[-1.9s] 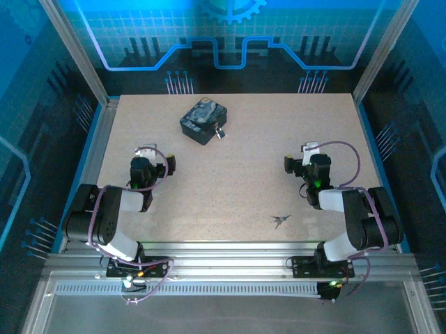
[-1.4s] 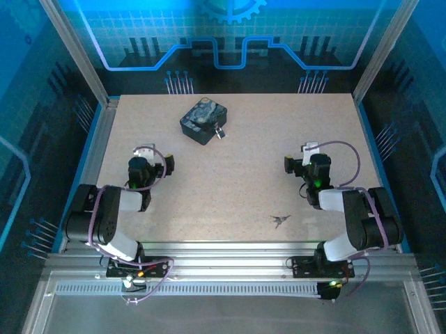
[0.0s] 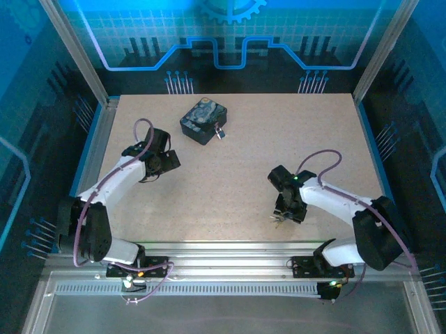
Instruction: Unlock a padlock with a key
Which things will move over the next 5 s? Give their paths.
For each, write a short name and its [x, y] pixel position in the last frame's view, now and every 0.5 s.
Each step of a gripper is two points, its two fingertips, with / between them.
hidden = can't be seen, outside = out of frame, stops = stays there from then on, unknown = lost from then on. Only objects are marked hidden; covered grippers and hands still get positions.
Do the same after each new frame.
bunch of small metal keys: [279, 221] [279, 221] [278, 219] [273, 202] [268, 186] stops
robot's left gripper: [146, 168]/[170, 160] [147, 168]/[171, 160] [147, 164]/[171, 156] [147, 162]/[171, 154] [149, 163]/[174, 156] [167, 174]/[192, 170] [172, 176]/[196, 173] [175, 176]/[199, 174] [175, 176]/[199, 174] [176, 177]/[200, 175] [183, 179]/[207, 178]
robot's right gripper: [284, 213]/[294, 218] [280, 213]/[288, 218] [283, 213]/[287, 215] [273, 192]/[276, 194] [271, 173]/[277, 175] [265, 183]/[273, 184] [262, 187]/[269, 188] [261, 186]/[269, 188] [262, 182]/[270, 184] [264, 186]/[269, 187] [267, 186]/[268, 186]

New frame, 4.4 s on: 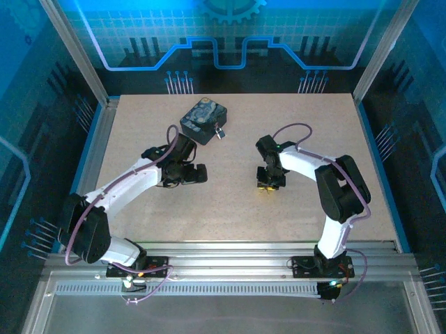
bunch of small metal keys: [268, 187] [266, 186] [266, 182] [256, 179] [248, 177] [241, 175] [234, 174] stops
robot's left gripper: [176, 177]/[200, 175] [181, 179]/[205, 178] [205, 176]/[222, 172] [230, 177]/[238, 171] [235, 175]/[240, 170] [235, 174]/[238, 171] [234, 172]/[235, 172] stops
robot's right gripper: [264, 186]/[270, 187] [266, 185]/[268, 186] [266, 180]/[266, 180] [256, 175]/[256, 175] [243, 170]/[243, 170] [239, 170]/[239, 170] [237, 169]/[238, 172] [246, 162]/[252, 169] [243, 162]/[247, 164] [236, 167]/[238, 168] [236, 166]/[236, 166]

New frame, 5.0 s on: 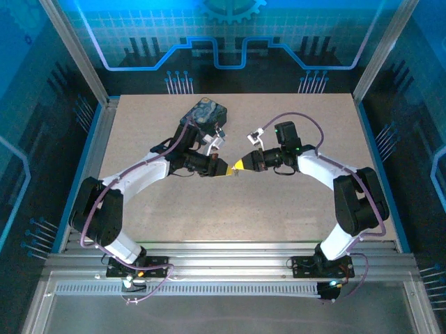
bunch of small metal keys: [234, 171] [235, 172] [241, 171] [243, 173] [244, 173] [245, 173] [246, 172] [247, 171] [249, 171] [253, 171] [263, 174]
dark blue patterned box: [203, 121] [203, 121] [203, 121] [203, 121] [205, 123] [205, 132] [204, 142] [210, 150] [221, 155] [227, 159] [226, 158]
small silver padlock: [220, 132] [220, 132] [220, 132] [220, 132] [220, 134] [219, 144] [218, 154] [222, 164] [229, 172] [233, 177] [233, 177]
robot's left gripper: [231, 170]/[231, 170] [222, 162]/[228, 161] [191, 143]/[209, 136] [185, 132]/[201, 122] [190, 131]/[201, 126] [187, 152]/[198, 149] [177, 158]/[193, 155] [173, 150]/[190, 145] [190, 149]/[203, 150] [193, 147]/[210, 149] [209, 169]/[228, 166]
robot's right gripper: [236, 166]/[236, 166] [237, 168]/[237, 168] [243, 165]/[243, 165] [245, 168]/[245, 168] [245, 168]/[245, 168] [246, 167]/[247, 167] [248, 167]/[248, 167] [250, 167]/[250, 167] [251, 167]/[251, 167] [253, 167]/[253, 167] [266, 168]/[266, 168]

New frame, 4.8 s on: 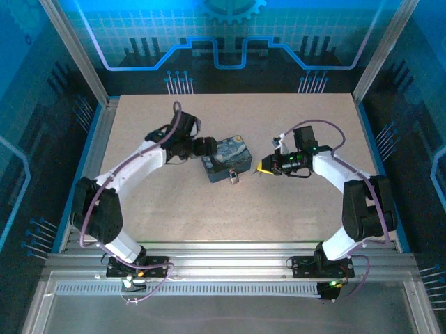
bunch of small metal keys: [259, 172] [270, 177] [275, 178] [275, 179] [274, 179] [272, 179] [265, 170] [257, 160] [250, 152] [245, 148] [241, 146]
dark blue patterned box: [226, 159] [226, 158] [226, 158] [225, 158] [225, 158] [224, 156] [223, 153] [222, 149] [220, 146] [218, 145] [217, 143]
small silver padlock: [233, 177] hidden hidden hidden hidden [231, 173] [231, 165] [231, 156] [231, 150] [228, 147] [226, 144]
robot's left gripper: [195, 149]/[213, 147] [222, 182]/[241, 178] [226, 179]/[241, 175] [228, 177]/[238, 174] [230, 175]/[237, 173] [231, 171]/[237, 169] [233, 162]/[238, 158] [234, 150]/[238, 144] [231, 148]/[233, 142] [229, 145]/[230, 138] [227, 143]/[228, 136]
robot's right gripper: [260, 168]/[260, 168] [273, 173]/[273, 174] [279, 175]/[279, 175] [278, 176]/[278, 176] [278, 176]/[278, 176] [276, 175]/[276, 175] [267, 171]/[267, 172] [258, 155]/[259, 155] [255, 146]/[255, 146] [252, 142]/[252, 142] [246, 142]/[246, 142]

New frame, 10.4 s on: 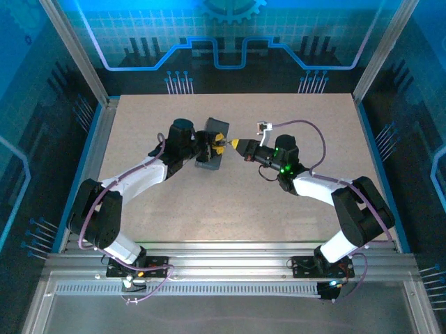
bunch of small metal keys: [230, 143] [227, 143] [226, 144] [224, 145] [221, 147] [221, 150] [219, 155] [217, 159] [214, 159] [213, 159] [211, 160]
dark blue patterned box: [212, 143] [210, 144] [208, 145] [206, 147] [205, 148] [204, 150] [202, 151] [200, 153] [198, 151] [197, 150] [195, 149]
small silver padlock: [220, 143] [218, 143] [217, 144] [215, 145] [214, 146] [212, 148] [211, 151] [209, 154] [207, 154] [205, 154] [203, 154]
robot's left gripper: [223, 141]/[222, 134] [221, 141]/[220, 134] [219, 142]/[219, 135] [217, 144]/[217, 137] [215, 145]/[215, 138] [214, 147]/[214, 140] [212, 149]/[212, 142] [210, 154]/[211, 147] [208, 152]/[210, 145] [206, 151]/[208, 145] [204, 152]/[206, 145]
robot's right gripper: [235, 140]/[235, 140] [232, 140]/[232, 140] [231, 142]/[231, 142] [228, 143]/[228, 143] [225, 145]/[226, 145] [224, 149]/[224, 149] [223, 153]/[223, 153] [221, 158]/[221, 158] [218, 157]/[218, 157] [216, 157]/[216, 157] [215, 158]/[215, 158]

